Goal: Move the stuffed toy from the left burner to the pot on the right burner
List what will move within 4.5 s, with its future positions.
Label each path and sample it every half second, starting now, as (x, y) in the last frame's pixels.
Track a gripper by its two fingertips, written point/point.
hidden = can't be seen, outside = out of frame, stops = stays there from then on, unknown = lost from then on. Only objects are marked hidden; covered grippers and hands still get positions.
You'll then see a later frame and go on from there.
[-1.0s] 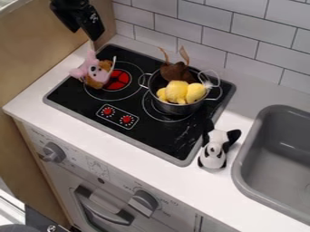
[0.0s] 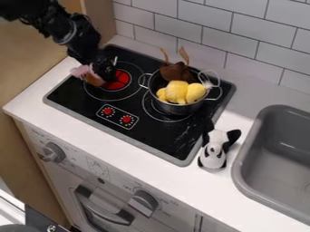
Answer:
pink and brown stuffed dog: (93, 72) (93, 63) (93, 54) (93, 44) (122, 41) (155, 54) (173, 77) (173, 87) stops
black robot gripper: (90, 69)/(108, 81) (88, 59)/(104, 68) (87, 49)/(100, 55) (85, 39)/(96, 43) (115, 36)/(126, 39) (148, 49)/(159, 52) (167, 74)/(179, 77) (158, 74)/(177, 76) (126, 54)/(151, 57) (95, 33)/(124, 38)

